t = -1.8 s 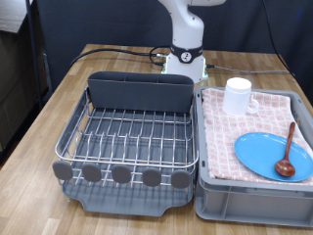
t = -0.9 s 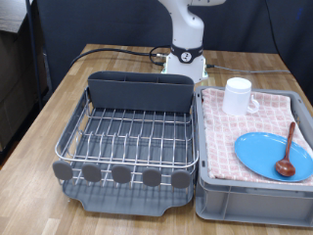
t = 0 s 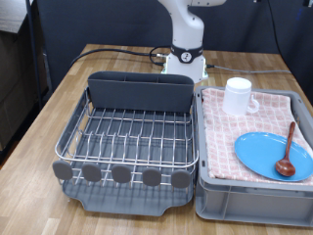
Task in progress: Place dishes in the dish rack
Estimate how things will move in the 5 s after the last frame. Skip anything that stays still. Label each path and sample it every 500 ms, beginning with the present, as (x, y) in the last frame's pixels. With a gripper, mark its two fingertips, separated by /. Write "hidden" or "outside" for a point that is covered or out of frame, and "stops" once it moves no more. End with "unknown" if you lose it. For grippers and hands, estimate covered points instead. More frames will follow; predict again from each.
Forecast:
brown wooden spoon: (287, 153) (287, 153) (287, 153) (287, 153) (287, 153) (287, 153) (287, 153) (287, 153) (287, 153) (290, 149) (294, 135)
gripper: (260, 3)/(301, 7) (264, 45)/(306, 49) (266, 74)/(305, 81) (281, 85)/outside (282, 107)/outside (276, 125)/(311, 134) (271, 136)/(306, 145) (269, 140)/(304, 150) (279, 143)/(294, 148) (285, 145)/(289, 147) (293, 129)/(297, 130)

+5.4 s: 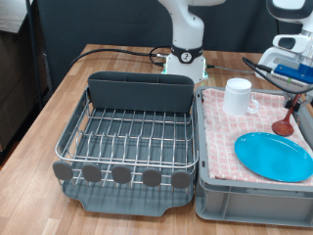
brown wooden spoon: (288, 114) (265, 99) (243, 86) (226, 78) (209, 70) (194, 63) (187, 60) (180, 57) (176, 57) (177, 59) (177, 63)
gripper: (288, 110)/(292, 111) (275, 97)/(278, 98) (253, 80)/(255, 82) (247, 78)/(249, 80) (221, 68)/(222, 70) (197, 63)/(198, 65) (183, 58)/(183, 59) (182, 56)/(183, 58) (180, 57)/(180, 58) (182, 59)/(182, 60) (183, 61)/(183, 63)

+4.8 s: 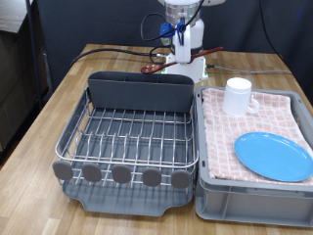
brown wooden spoon: (179, 61) (176, 64) (167, 68) (163, 70) (157, 78) (151, 87) stops
gripper: (183, 60)/(183, 62) (181, 63)/(181, 64) (172, 67)/(172, 69) (164, 68)/(164, 70) (157, 64)/(156, 73) (153, 58)/(151, 72) (166, 44)/(170, 58) (185, 39)/(204, 51) (199, 44)/(223, 55) (222, 51)/(252, 62) (241, 70)/(273, 81)

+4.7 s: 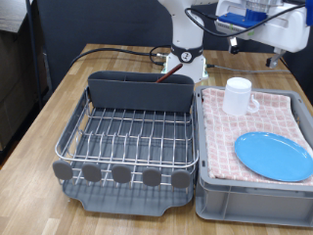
blue oval plate: (275, 157) (275, 157) (275, 157) (275, 157) (275, 157) (275, 157) (275, 157) (275, 157) (279, 158) (285, 159) (283, 159)
gripper: (234, 54)/(265, 66) (243, 86)/(277, 95) (240, 111)/(272, 118) (238, 112)/(270, 119) (233, 116)/(264, 123) (232, 125)/(261, 131) (234, 131)/(264, 136) (237, 135)/(268, 141) (242, 138)/(267, 142) (251, 139)/(255, 140) (251, 140)/(253, 140)

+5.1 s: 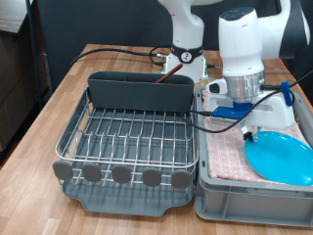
blue oval plate: (283, 159) (269, 153) (252, 138) (238, 121) (232, 104) (231, 93) (219, 85) (198, 77) (165, 70) (123, 67) (111, 70)
gripper: (250, 139)/(252, 140) (239, 131)/(240, 131) (225, 111)/(226, 111) (219, 90)/(220, 90) (215, 72)/(216, 73) (216, 59)/(216, 59) (216, 57)/(216, 57) (182, 36)/(183, 37) (151, 34)/(152, 34) (112, 32)/(113, 33) (100, 36)/(100, 36)

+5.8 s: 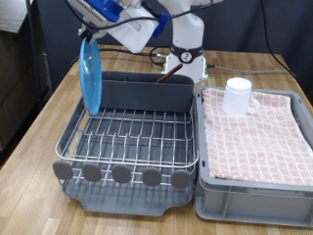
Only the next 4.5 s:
blue oval plate: (91, 76) (91, 87) (91, 99) (93, 106) (97, 110) (99, 113) (101, 116) (101, 119) (99, 124) (98, 124)
gripper: (83, 40)/(83, 41) (80, 56)/(81, 56) (83, 67)/(83, 67) (85, 73)/(86, 74) (88, 79)/(89, 79) (90, 82)/(90, 82) (93, 85)/(93, 85) (94, 86)/(95, 87) (89, 83)/(105, 92) (87, 79)/(119, 92)

